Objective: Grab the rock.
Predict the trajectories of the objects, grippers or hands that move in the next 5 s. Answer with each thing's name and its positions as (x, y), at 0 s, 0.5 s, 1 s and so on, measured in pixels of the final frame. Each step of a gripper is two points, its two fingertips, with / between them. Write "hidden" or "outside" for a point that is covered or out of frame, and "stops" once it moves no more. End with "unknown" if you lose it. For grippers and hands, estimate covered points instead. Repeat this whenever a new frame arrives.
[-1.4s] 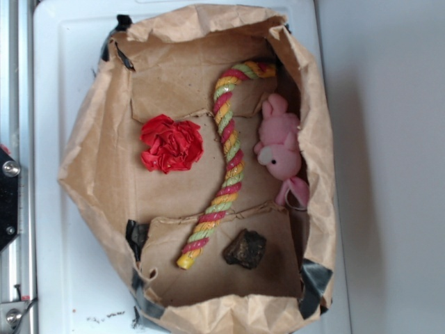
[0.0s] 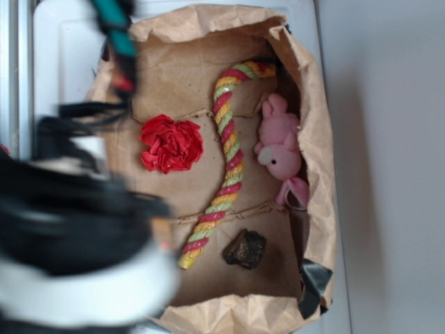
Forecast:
black robot gripper: (73, 216)/(163, 235) (149, 196)/(241, 208) (196, 177)/(291, 189) (216, 173)/(307, 205) (219, 166)/(305, 211) (212, 156)/(287, 209) (203, 146)/(273, 203) (213, 172)/(280, 222) (218, 197)/(283, 241) (215, 212)/(277, 254) (212, 226)/(271, 268)

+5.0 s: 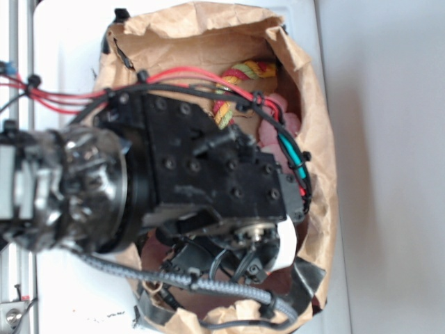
black robot gripper: (212, 226)/(271, 268) (212, 226)/(271, 268) (212, 226)/(271, 268) (212, 226)/(271, 268) (217, 232)/(271, 266) (224, 239)/(265, 261) (228, 241)/(263, 258) (229, 242)/(263, 257) (237, 236)/(271, 251) (251, 217)/(288, 233) (257, 170)/(298, 187)

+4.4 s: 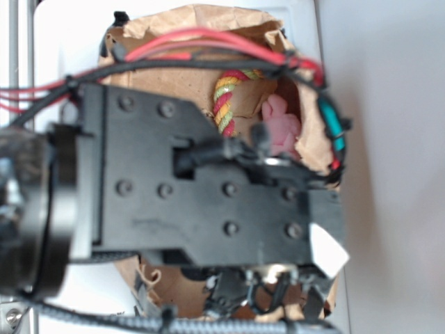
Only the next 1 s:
black robot gripper: (247, 226)/(283, 241) (261, 180)/(301, 197) (242, 131)/(284, 150)

